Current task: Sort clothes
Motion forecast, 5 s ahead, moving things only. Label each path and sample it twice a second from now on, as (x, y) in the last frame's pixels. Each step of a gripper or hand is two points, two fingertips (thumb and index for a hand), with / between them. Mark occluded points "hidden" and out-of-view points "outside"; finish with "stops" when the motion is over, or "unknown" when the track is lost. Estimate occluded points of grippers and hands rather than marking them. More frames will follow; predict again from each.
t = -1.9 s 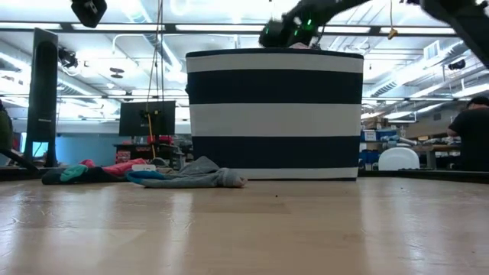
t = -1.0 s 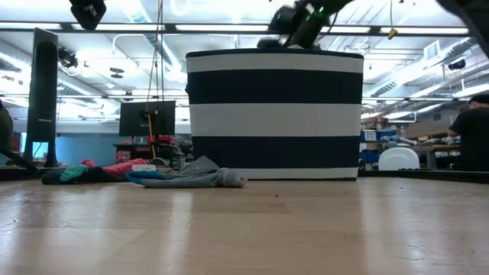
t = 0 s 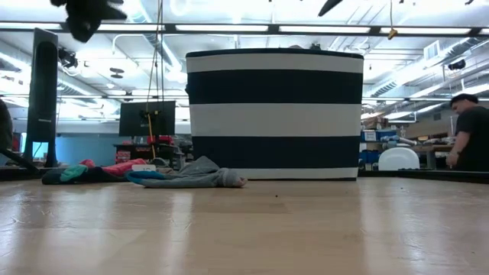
bright pink sock: (114, 168) (114, 168) (114, 168) (114, 168) (114, 168) (114, 168) (112, 168) (124, 143) (156, 80) (189, 16) (242, 15)
left gripper: (127, 17)/(124, 2) (126, 30)/(128, 17) (124, 43)/(133, 32) (124, 65)/(135, 56) (124, 100)/(136, 95) (124, 136)/(137, 133) (118, 161)/(126, 160) (124, 146)/(127, 145) (153, 80)/(157, 79) (182, 13)/(186, 13) (238, 9)/(242, 6)
right gripper: (301, 0)/(319, 16) (294, 5)/(313, 20) (286, 9)/(308, 23) (281, 11)/(304, 25) (279, 10)/(302, 24) (277, 8)/(300, 24) (277, 6)/(300, 23) (282, 19)/(306, 35) (294, 54)/(320, 69) (306, 90)/(334, 102) (295, 89)/(324, 106)

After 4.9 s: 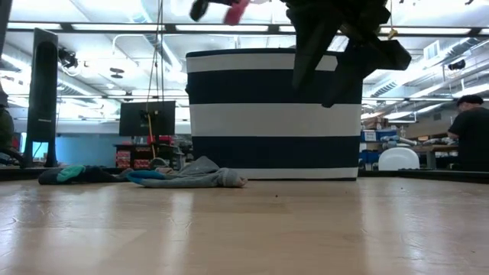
bright pink sock: (237, 8) (264, 43) hidden hidden hidden hidden hidden hidden hidden hidden hidden
black and teal sock: (81, 175) (81, 175) (81, 175) (81, 175) (81, 175) (87, 169) (104, 154) (140, 82) (204, 31) hidden hidden
left gripper: (235, 3)/(238, 1) (254, 34)/(258, 24) (201, 22)/(207, 13) (145, 76)/(153, 69) (98, 132)/(109, 127) (91, 153)/(101, 149) (107, 140)/(112, 137) (131, 66)/(135, 64) (191, 15)/(195, 13) (223, 27)/(228, 20) (201, 14)/(207, 5)
right gripper: (296, 90)/(324, 107) (293, 84)/(323, 102) (291, 85)/(319, 103) (283, 86)/(312, 105) (279, 85)/(308, 105) (280, 85)/(307, 104) (280, 85)/(306, 104) (271, 86)/(295, 105) (256, 82)/(279, 99) (257, 79)/(279, 97) (258, 78)/(280, 97)
hand on the left: outside outside outside outside outside outside outside (461, 128)/(464, 131) (450, 125)/(453, 128) (428, 122)/(430, 126) (380, 120)/(380, 125)
hand on the right: outside outside outside outside outside outside (452, 131)/(451, 134) (463, 127)/(461, 131) (455, 122)/(453, 127) (433, 121)/(431, 126) (386, 118)/(383, 123)

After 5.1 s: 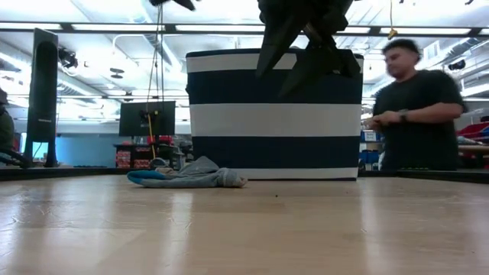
grey and blue sock: (191, 170) (191, 170) (191, 170) (191, 169) (187, 164) (176, 129) (216, 27) (246, 24) hidden hidden hidden
left gripper: (195, 10)/(200, 0) (141, 33)/(147, 22) (151, 108)/(162, 98) (167, 160)/(182, 152) (171, 169)/(176, 166) (163, 117)/(168, 115) (203, 11)/(208, 8) (238, 14)/(243, 10) (236, 18)/(243, 11) outside outside
right gripper: (258, 78)/(280, 97) (257, 77)/(280, 97) (251, 68)/(274, 91) (254, 64)/(277, 89) (256, 61)/(280, 88) (250, 64)/(271, 90) (236, 62)/(256, 87) (232, 59)/(252, 85) (234, 57)/(254, 84) (230, 53)/(250, 81) (208, 37)/(224, 66)
hand on the right: (375, 117)/(372, 122) (364, 164)/(368, 171) outside outside outside outside outside outside outside outside outside

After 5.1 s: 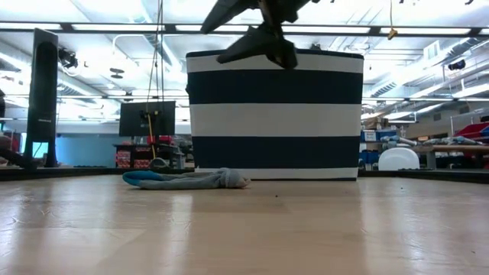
grey and blue sock: (187, 180) (187, 180) (187, 180) (216, 146) (245, 112) (272, 73) (291, 31) (300, 47) hidden hidden hidden
left gripper: outside (119, 32)/(119, 14) (105, 50)/(102, 32) (117, 59)/(110, 44) (128, 69)/(119, 56) (136, 79)/(125, 67) (132, 84)/(121, 72) (124, 75)/(113, 64) (122, 72)/(110, 61) (123, 67)/(114, 54) (126, 70)/(116, 57)
right gripper: (202, 33)/(217, 61) (201, 70)/(219, 86) (200, 147)/(212, 157) (224, 122)/(234, 129) (249, 98)/(256, 101) (273, 68)/(278, 70) (293, 32)/(298, 34) (303, 47)/(309, 49) (310, 53)/(318, 55) (302, 53)/(316, 56) (298, 51)/(313, 55)
hand on the right: outside (6, 146)/(12, 151) (78, 160)/(84, 164) outside outside outside outside outside outside outside outside

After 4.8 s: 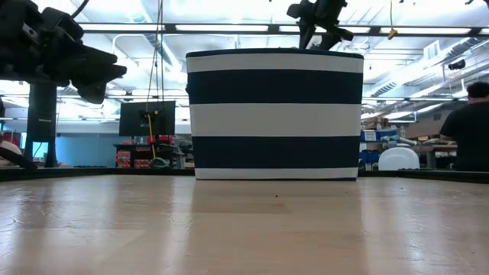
right gripper: (300, 52)/(316, 56) (296, 49)/(310, 53) (279, 28)/(287, 30) (287, 27)/(291, 28) (314, 44)/(318, 47) (343, 63)/(347, 66) (380, 87)/(384, 90) (393, 104)/(396, 107) (403, 118)/(407, 121) (400, 121)/(403, 125) (400, 118)/(403, 122)

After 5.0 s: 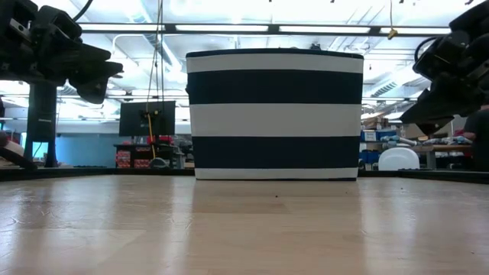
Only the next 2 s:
right gripper: (400, 118)/(403, 122) (395, 109)/(398, 112) stops

